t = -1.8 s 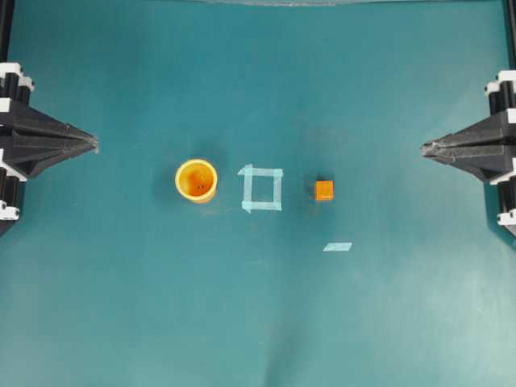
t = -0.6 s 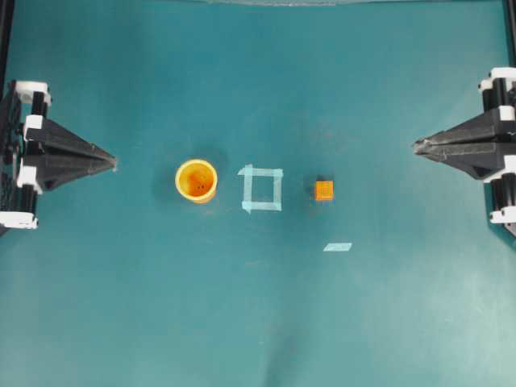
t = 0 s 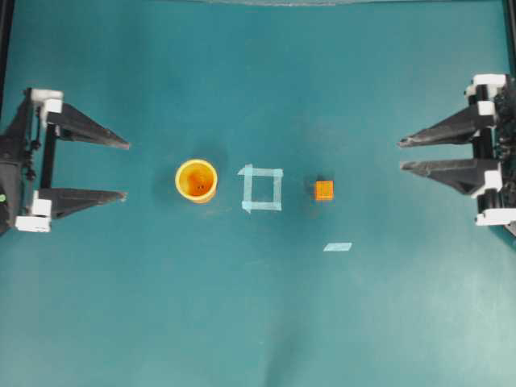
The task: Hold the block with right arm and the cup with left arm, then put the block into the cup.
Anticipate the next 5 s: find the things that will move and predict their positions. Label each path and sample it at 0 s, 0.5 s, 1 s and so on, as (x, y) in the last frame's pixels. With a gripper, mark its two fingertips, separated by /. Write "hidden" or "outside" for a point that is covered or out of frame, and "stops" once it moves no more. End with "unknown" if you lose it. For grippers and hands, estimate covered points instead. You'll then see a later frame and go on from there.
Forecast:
orange cup: (196, 181) (196, 181) (197, 180) (198, 180) (202, 179) (209, 178) (211, 176) stops
orange block: (324, 190) (324, 190) (324, 190) (324, 190) (324, 190) (324, 190) (324, 190) (324, 190) (322, 189) (319, 186) (305, 178)
left gripper: (130, 146)/(127, 196) (154, 156)/(151, 205) (166, 161)/(166, 207) (178, 165)/(180, 209) (193, 163)/(196, 207) (210, 158)/(215, 202) (216, 158)/(223, 200) (214, 157)/(222, 199) stops
right gripper: (397, 143)/(400, 166) (368, 151)/(370, 183) (353, 158)/(354, 188) (338, 165)/(337, 192) (328, 169)/(328, 196) (323, 172)/(323, 199) (320, 175)/(320, 200) (319, 177)/(318, 203) (316, 176)/(314, 202) (313, 173)/(311, 198) (297, 166)/(296, 190)

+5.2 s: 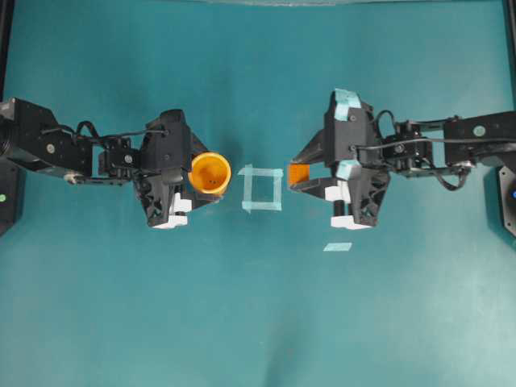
orange cup: (210, 173) (216, 177) (231, 181) stops
orange block: (298, 175) (260, 165) (236, 163) (236, 162) (235, 168) (232, 180) (231, 185) stops
left gripper: (212, 155)/(223, 198) (220, 158)/(228, 202) (231, 156)/(244, 206) stops
right gripper: (290, 162)/(289, 187) (252, 153)/(252, 178) (228, 149)/(227, 175) stops

